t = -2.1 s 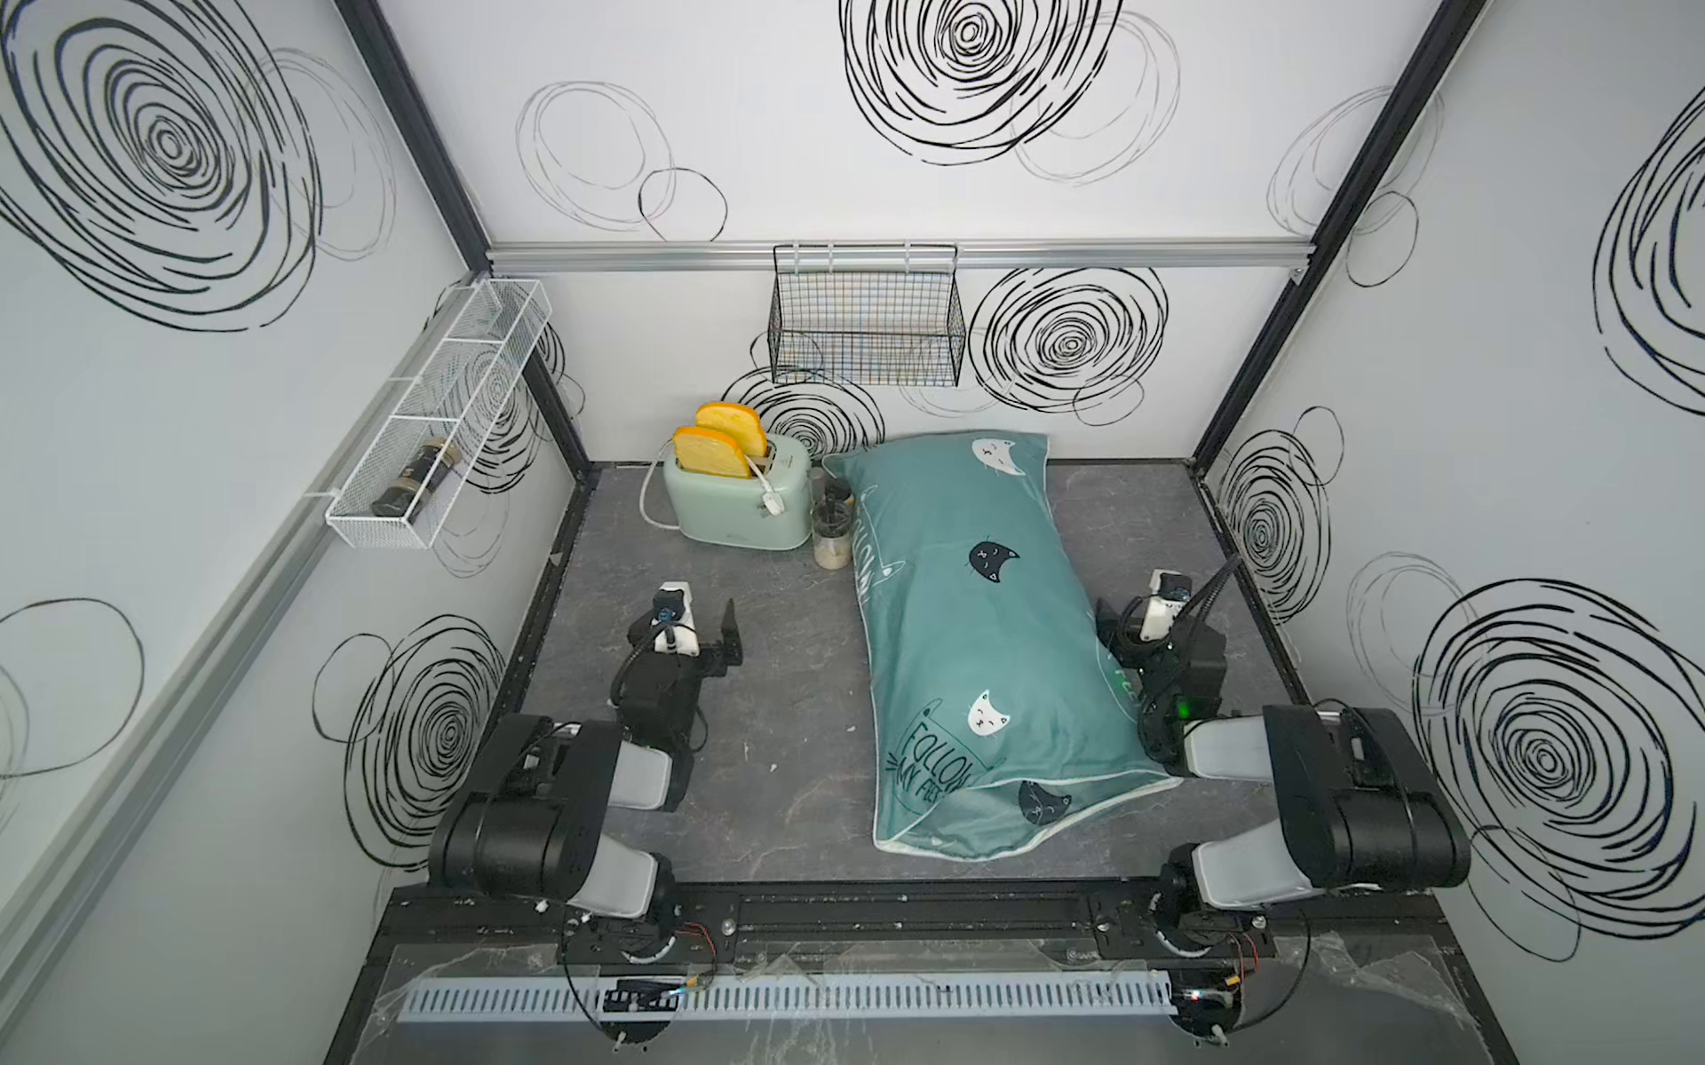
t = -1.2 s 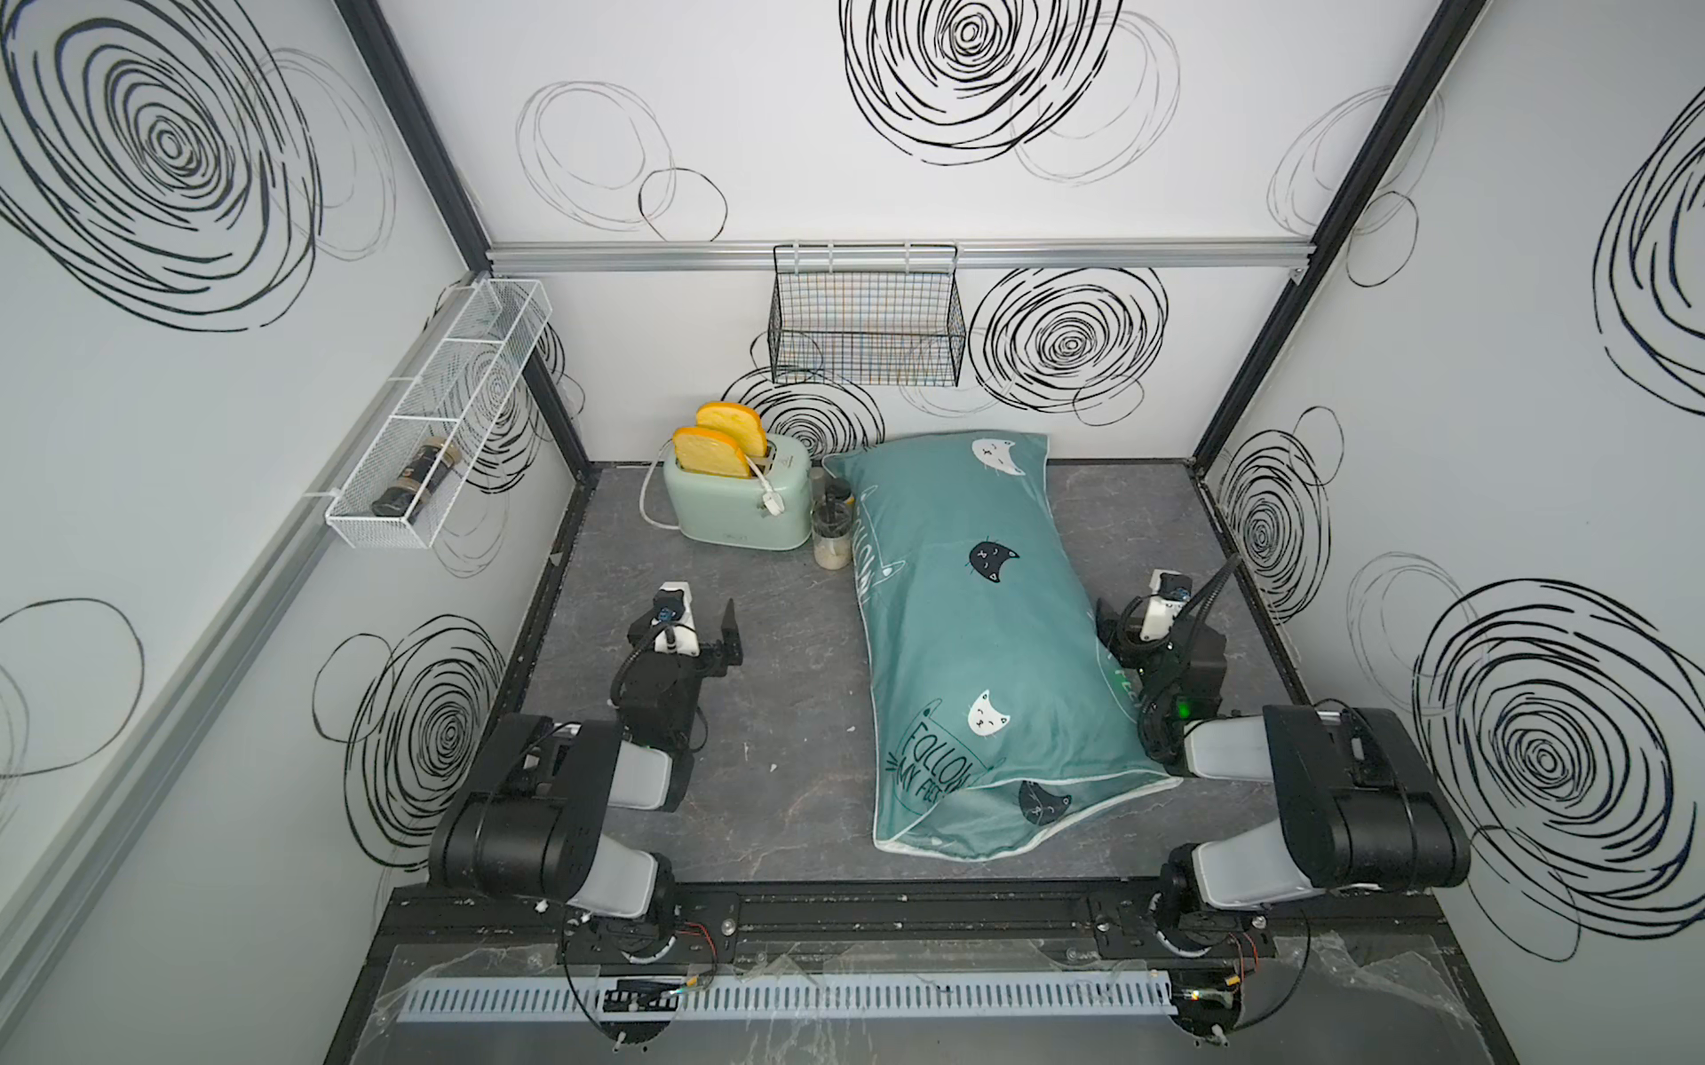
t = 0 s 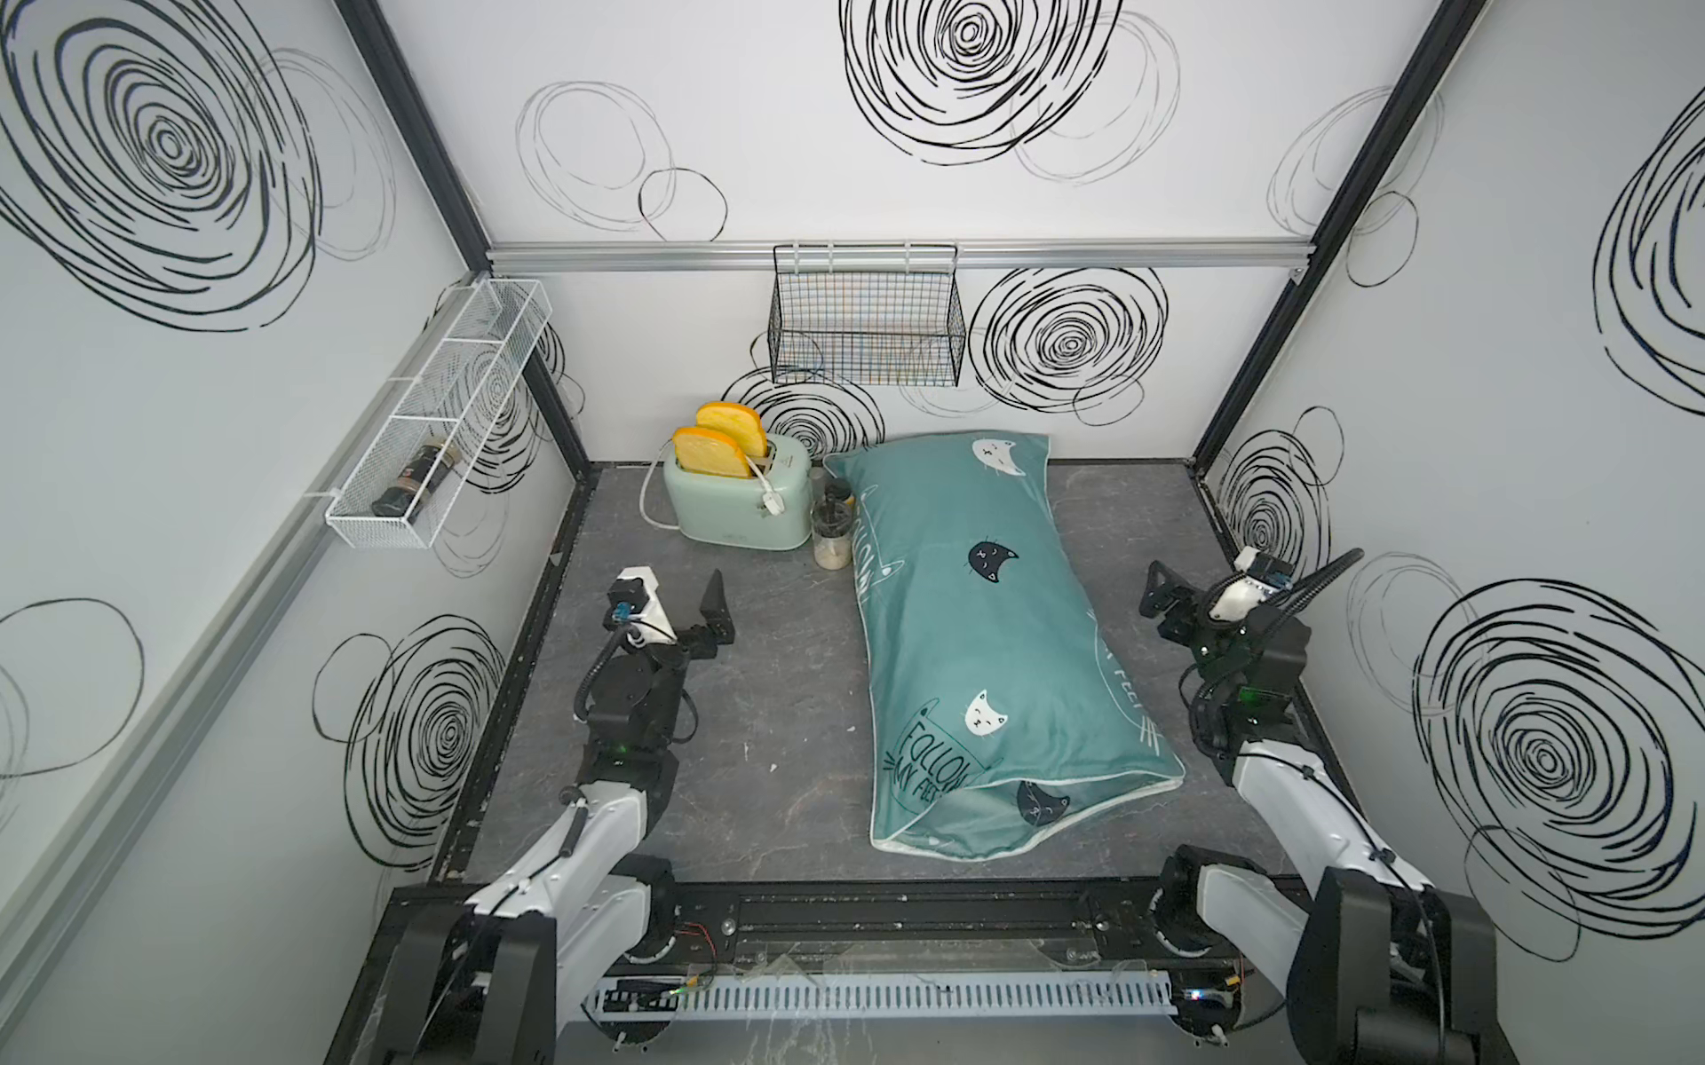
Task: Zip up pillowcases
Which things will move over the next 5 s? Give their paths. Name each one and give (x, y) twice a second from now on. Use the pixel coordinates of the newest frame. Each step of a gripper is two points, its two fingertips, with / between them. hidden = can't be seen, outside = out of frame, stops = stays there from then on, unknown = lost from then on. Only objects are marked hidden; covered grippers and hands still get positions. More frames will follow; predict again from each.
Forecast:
teal cat-print pillow: (983, 647) (983, 647) (982, 647) (967, 647) (970, 646) (997, 645) (1039, 637) (1009, 608) (993, 604) stops
robot's left gripper: (649, 578)/(716, 573) (630, 611)/(663, 579) (780, 630)/(822, 611) (879, 679)/(930, 677) (882, 676)/(935, 674) (905, 654)/(959, 653) (947, 597)/(1002, 600) (867, 585)/(926, 590) (864, 645)/(923, 664) (894, 708)/(953, 754) (934, 752)/(982, 806)
robot's right gripper: (1155, 563)/(1213, 586) (1179, 581)/(1212, 623) (1111, 595)/(1155, 633) (1046, 624)/(1089, 652) (1029, 623)/(1069, 648) (1068, 632)/(1069, 633) (1125, 628)/(1126, 629) (1055, 594)/(1066, 610) (1046, 618)/(1087, 651) (1053, 725)/(1085, 754) (1033, 762)/(1050, 783)

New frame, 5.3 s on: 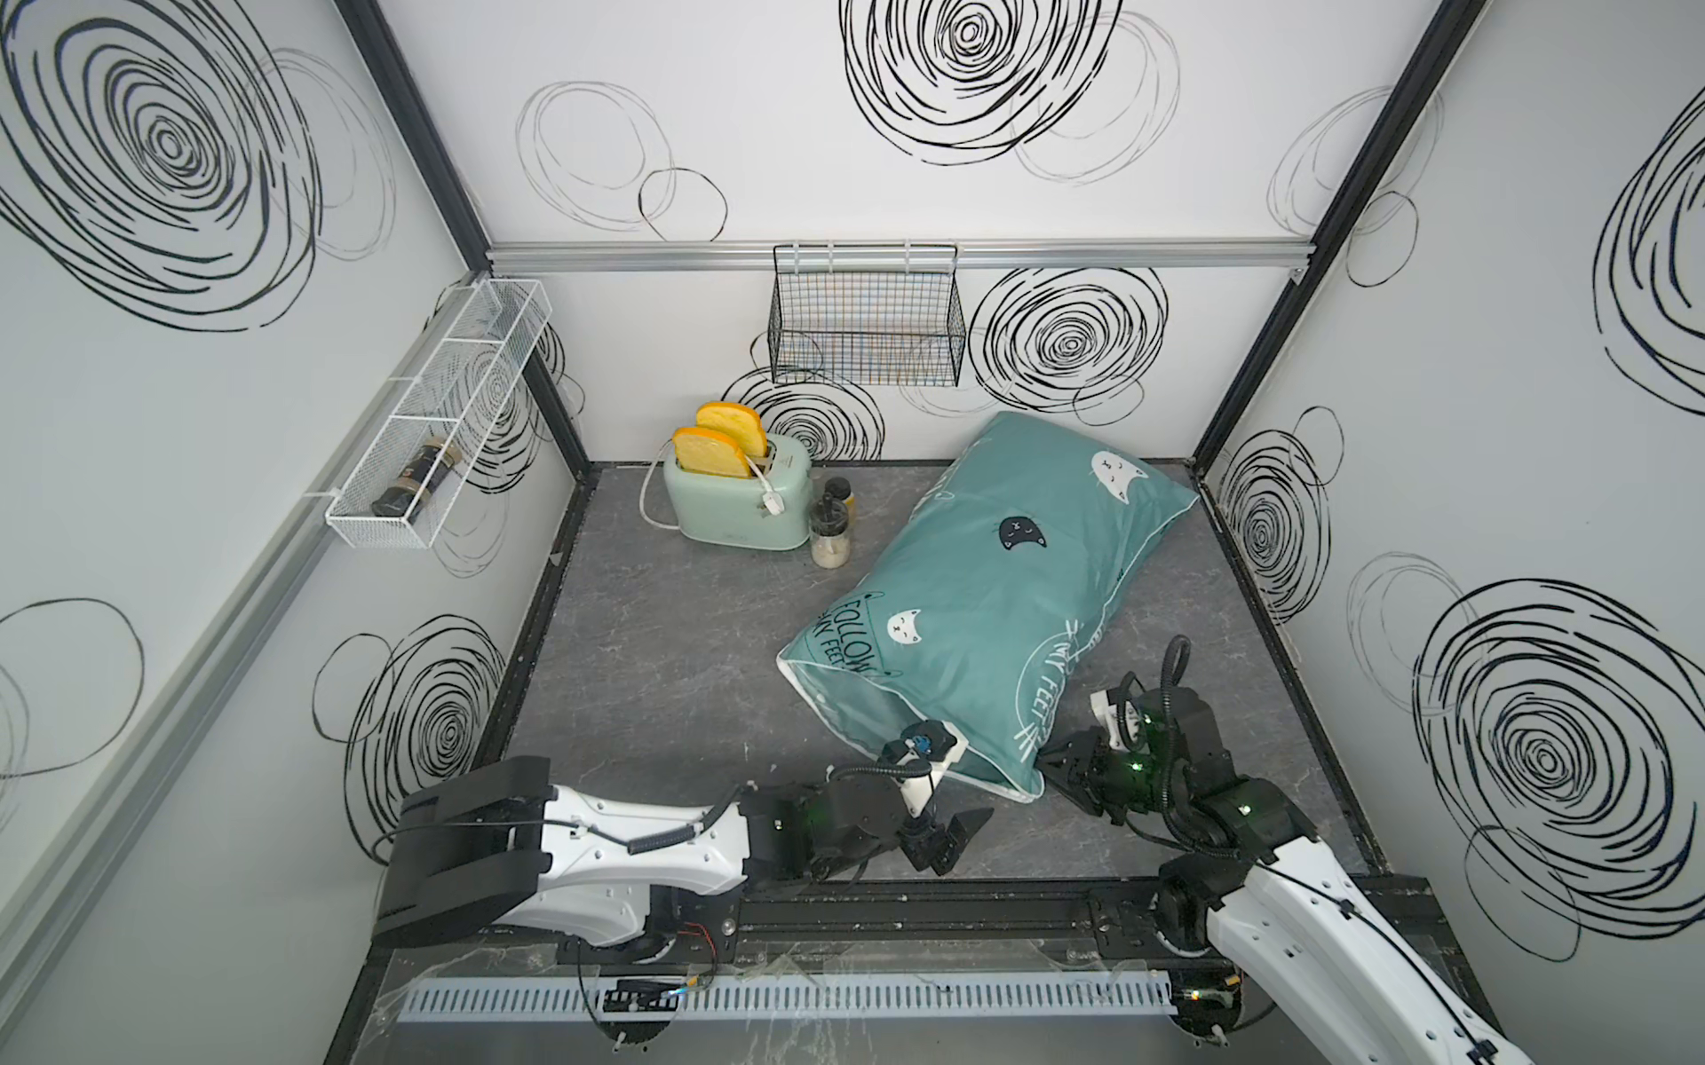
robot's left gripper: (945, 759)/(991, 812) (955, 773)/(997, 825) (987, 787)/(1016, 825) (1002, 788)/(1020, 817) (1016, 790)/(1029, 812) (1023, 792)/(1030, 802) (1027, 797)/(1028, 798) (1018, 797)/(1018, 798) (1019, 798)/(1020, 799) (1017, 792)/(1018, 793) (1000, 777)/(1001, 779)

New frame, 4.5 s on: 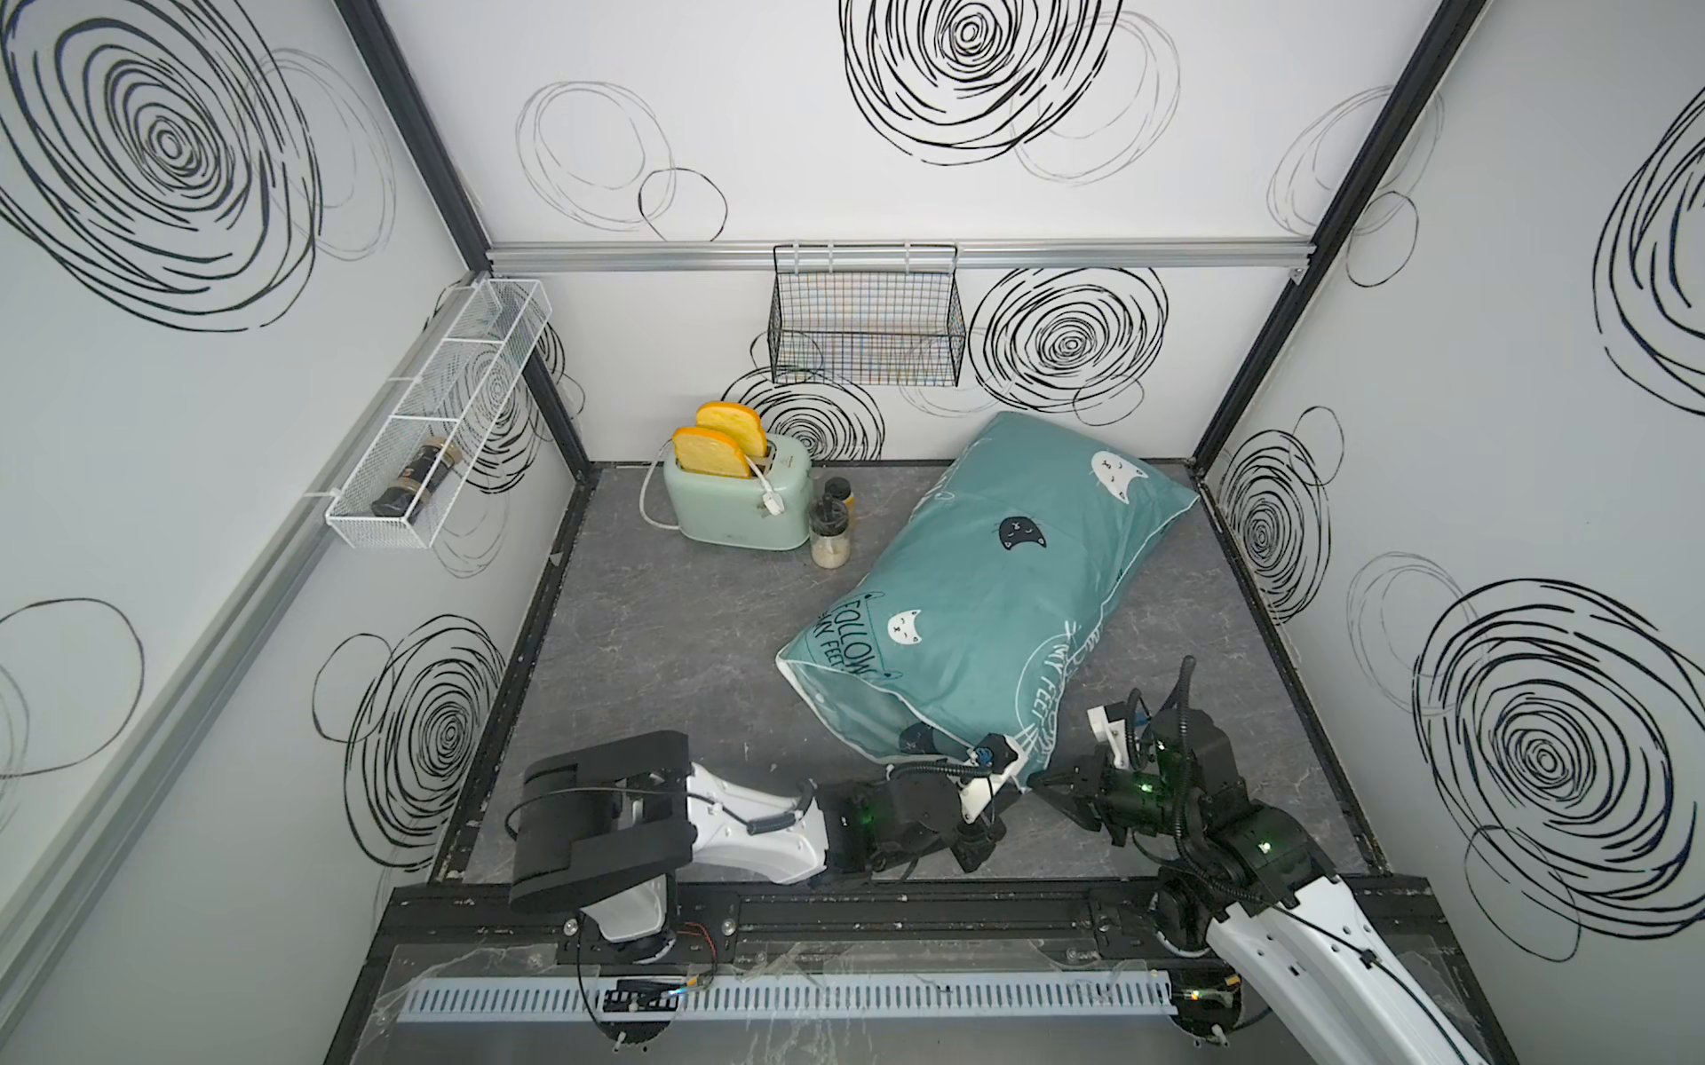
robot's left gripper: (1017, 792)/(1018, 793) (1000, 777)/(1001, 779) (942, 752)/(943, 752) (905, 736)/(906, 736) (944, 738)/(958, 753) (963, 737)/(977, 754) (968, 741)/(980, 756) (976, 749)/(980, 754) (977, 746)/(979, 749) (953, 740)/(972, 763) (977, 729)/(997, 755)

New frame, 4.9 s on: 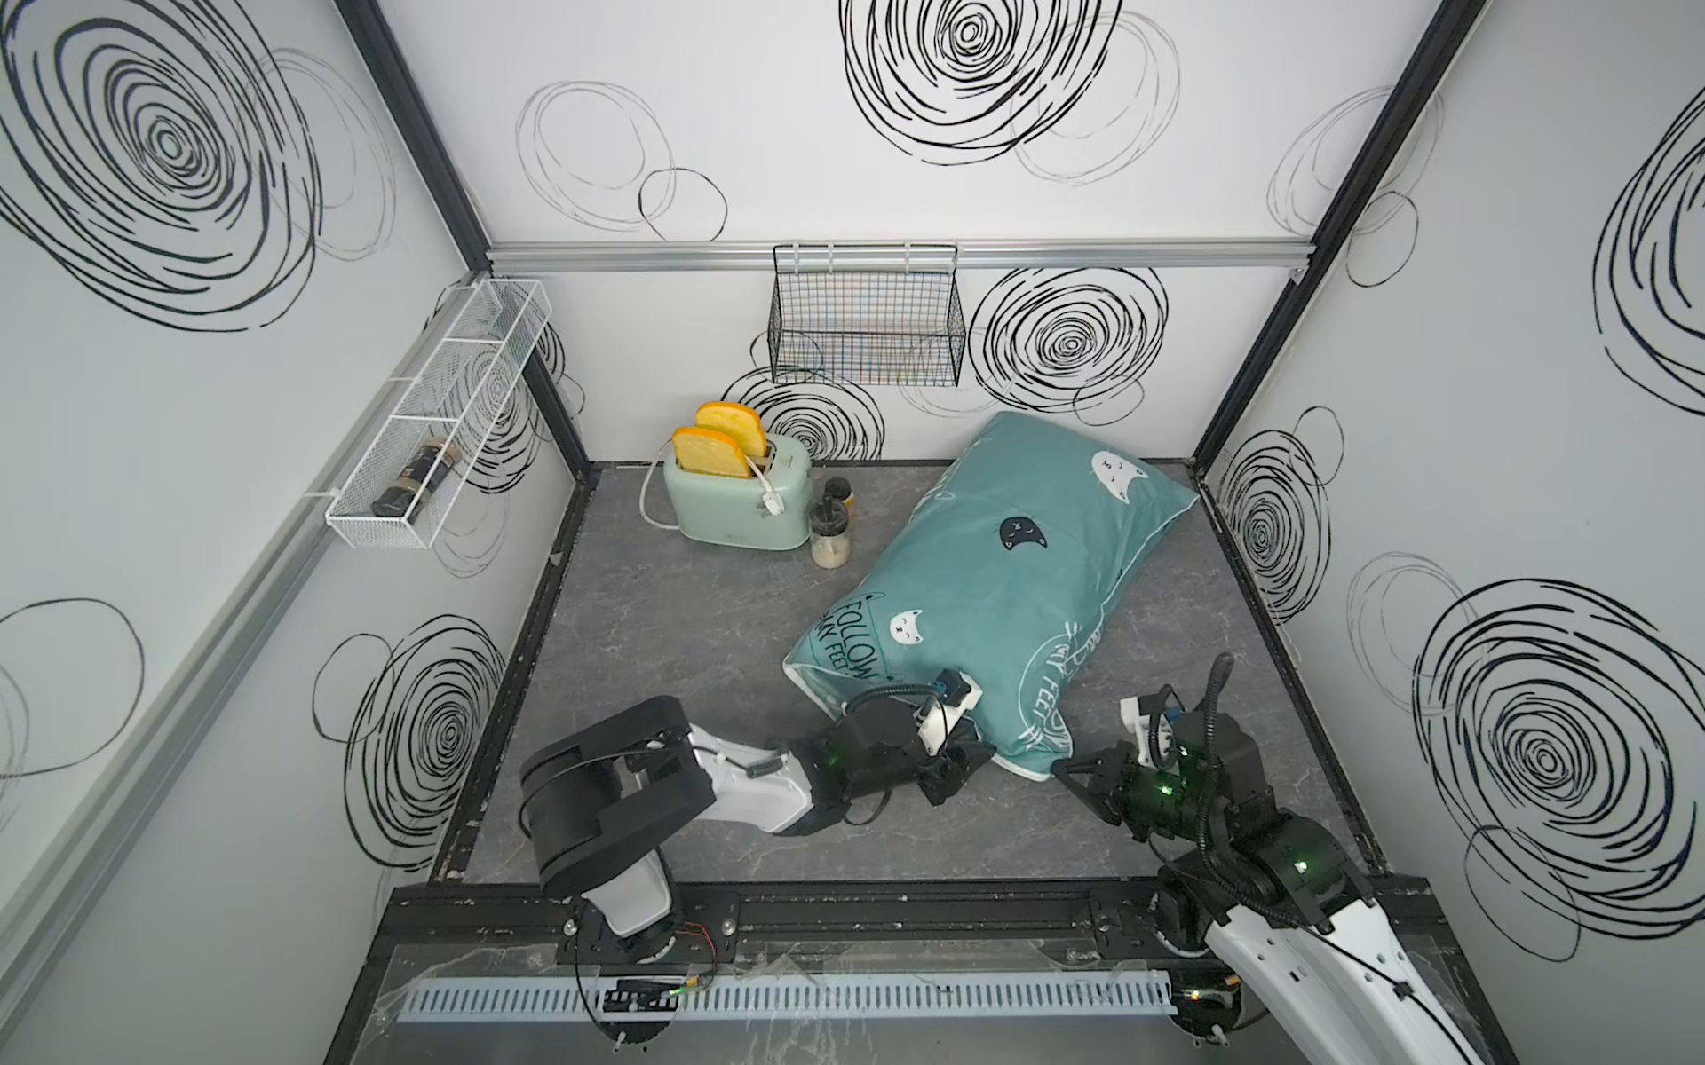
robot's left gripper: (976, 728)/(996, 754) (979, 740)/(1002, 769) (989, 742)/(1005, 763) (981, 744)/(990, 756) (960, 744)/(969, 754) (967, 738)/(985, 758) (964, 728)/(983, 744) (941, 730)/(962, 747) (965, 727)/(995, 751) (927, 727)/(953, 744) (947, 738)/(972, 758)

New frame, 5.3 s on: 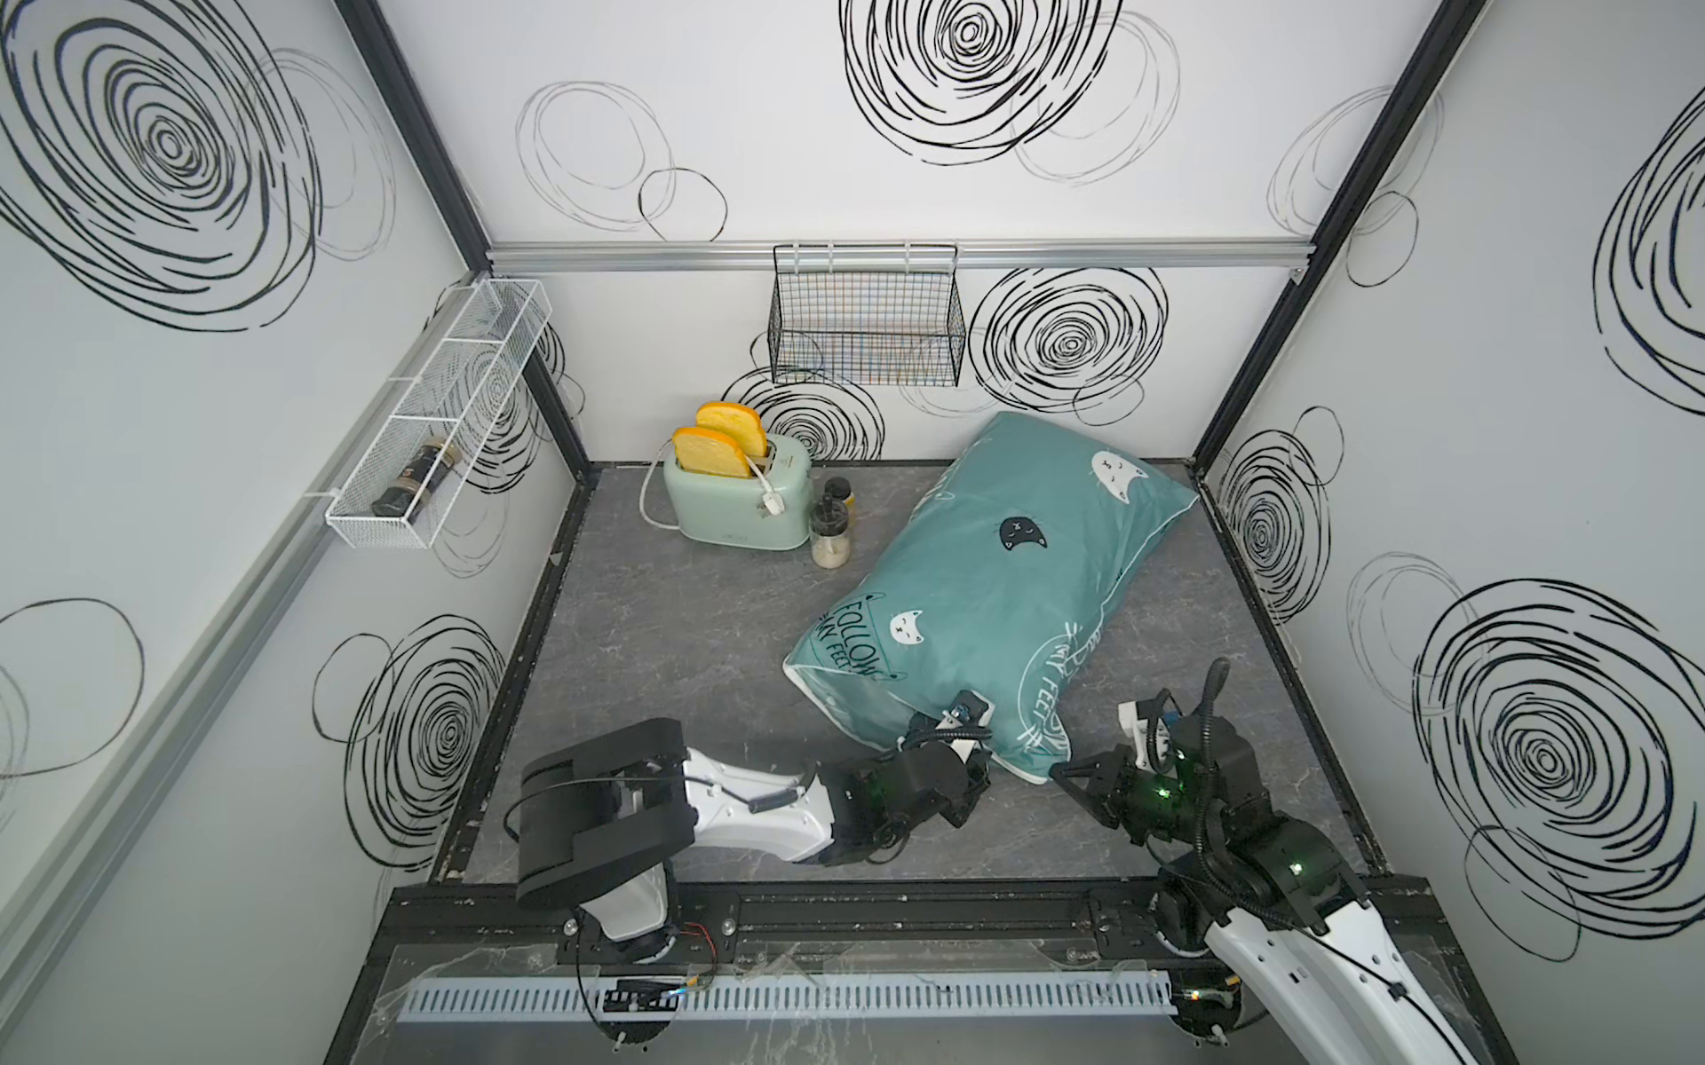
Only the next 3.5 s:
robot's left gripper: (967, 737)/(990, 755) (971, 742)/(985, 753) (973, 744)/(979, 749) (973, 741)/(975, 742) (887, 709)/(888, 710) (769, 662)/(771, 662) (646, 643)/(706, 611) (620, 651)/(684, 629)
robot's right gripper: (1052, 772)/(1053, 773) (1052, 772)/(1053, 774) (1052, 773)/(1053, 774) (1054, 771)/(1055, 773) (1070, 762)/(1071, 763) (1078, 751)/(1080, 752) (1105, 645)/(1168, 684) (1138, 624)/(1200, 652)

